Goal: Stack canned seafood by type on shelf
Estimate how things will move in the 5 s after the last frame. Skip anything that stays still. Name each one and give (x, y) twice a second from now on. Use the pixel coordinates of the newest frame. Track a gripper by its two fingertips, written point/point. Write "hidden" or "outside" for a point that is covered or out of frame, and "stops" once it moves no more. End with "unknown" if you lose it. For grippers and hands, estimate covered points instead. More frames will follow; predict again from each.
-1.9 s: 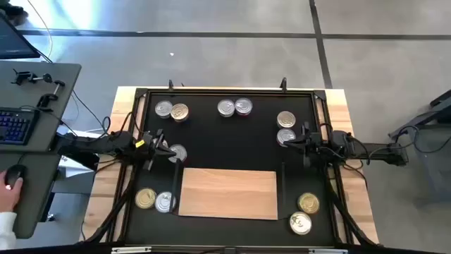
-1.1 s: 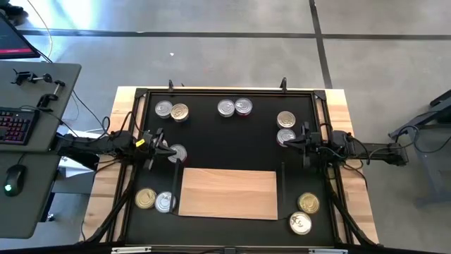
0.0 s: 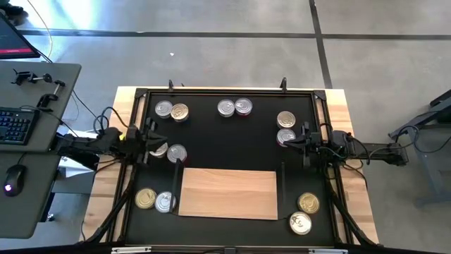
left gripper: (168, 138)/(168, 140) (174, 143)/(174, 145) (175, 132)/(176, 137) (171, 146)/(168, 155) (169, 160)/(162, 172) (173, 164)/(167, 175) (177, 168)/(172, 178) (181, 170)/(176, 180) (181, 169)/(176, 179) (182, 168)/(177, 178) (184, 167)/(181, 174)
right gripper: (283, 142)/(283, 144) (283, 142)/(283, 144) (283, 142)/(283, 144) (283, 142)/(283, 144) (283, 142)/(283, 144) (283, 142)/(283, 144) (283, 142)/(283, 144) (285, 145)/(285, 147) (291, 161)/(293, 164) (296, 175)/(299, 179) (293, 181)/(297, 189)

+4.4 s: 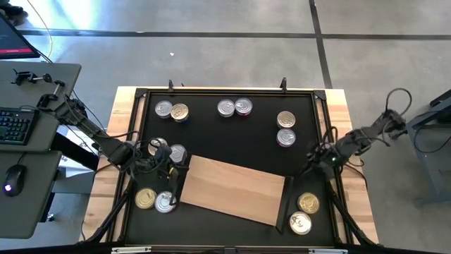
wooden shelf with black frame: (233, 190) (232, 191) (232, 192) (231, 193) (230, 190) (230, 173) (230, 152) (227, 144) (228, 141) stops
left gripper: (182, 168)/(177, 179) (184, 167)/(180, 175) (186, 166)/(183, 171) (187, 165)/(186, 168) (189, 164)/(188, 166) (192, 164)/(191, 166) (193, 159)/(193, 161) (190, 144)/(189, 146) (190, 132)/(189, 134) (189, 122)/(187, 126) (187, 113)/(183, 121)
right gripper: (297, 174)/(300, 177) (293, 180)/(297, 187) (290, 185)/(295, 197) (287, 190)/(292, 207) (281, 189)/(284, 199) (278, 175)/(279, 180) (275, 156)/(276, 158) (272, 142)/(273, 144) (271, 132)/(273, 134) (273, 125)/(276, 130) (276, 117)/(282, 128)

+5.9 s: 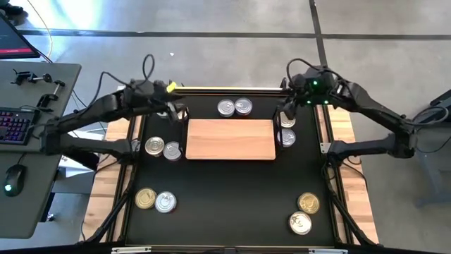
left gripper: (185, 106)/(175, 121) (190, 127)/(187, 142) (191, 134)/(196, 142) (197, 125)/(203, 131) (219, 110)/(214, 117) (233, 105)/(219, 114) (234, 106)/(219, 114) (234, 105)/(218, 113) (234, 103)/(218, 113) (232, 101)/(219, 114) (230, 102)/(217, 115)
right gripper: (278, 104)/(287, 119) (260, 109)/(260, 120) (253, 121)/(250, 132) (251, 133)/(248, 144) (255, 153)/(250, 165) (259, 159)/(253, 170) (258, 157)/(253, 167) stops

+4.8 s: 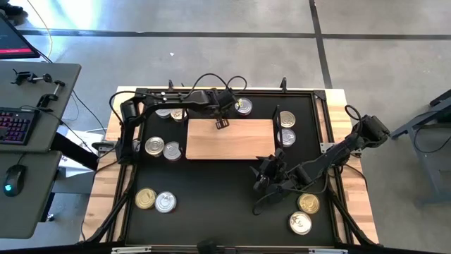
silver-lidded seafood can: hidden (225, 108) (225, 108) (223, 110) (221, 111) hidden hidden (218, 104) (212, 119) (208, 128) (210, 128)
left gripper: (232, 101)/(218, 114) (227, 103)/(216, 117) (228, 105)/(214, 117) (229, 104)/(214, 116) (229, 103)/(214, 115) (227, 103)/(214, 116) (225, 101)/(214, 115) (222, 98)/(214, 114) (214, 111)/(209, 128) (210, 119)/(207, 137) (211, 119)/(208, 137)

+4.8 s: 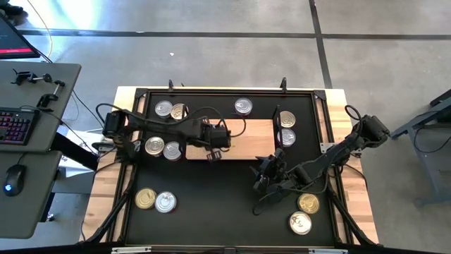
left gripper: (210, 119)/(207, 136) (212, 121)/(210, 139) (212, 119)/(211, 137) (213, 117)/(211, 135) (208, 118)/(205, 136) (205, 119)/(200, 136) (205, 120)/(199, 137) (205, 119)/(199, 138) (208, 118)/(201, 140) (219, 121)/(214, 143) (230, 123)/(228, 146)

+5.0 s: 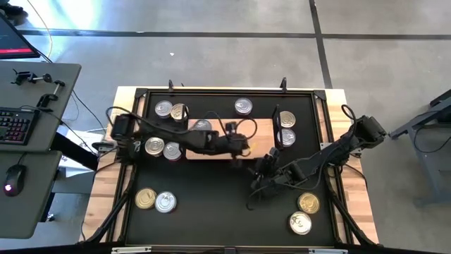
silver-lidded seafood can: (243, 107) (243, 107) (243, 107) (243, 107) hidden hidden hidden hidden hidden hidden (226, 128)
left gripper: (230, 123)/(228, 146) (236, 115)/(231, 136) (241, 107)/(234, 126) (247, 99)/(237, 116) (246, 99)/(238, 117) (245, 99)/(238, 117) (245, 99)/(236, 116) (244, 99)/(236, 116) (244, 99)/(236, 116) (241, 99)/(235, 116) (231, 115)/(226, 133)

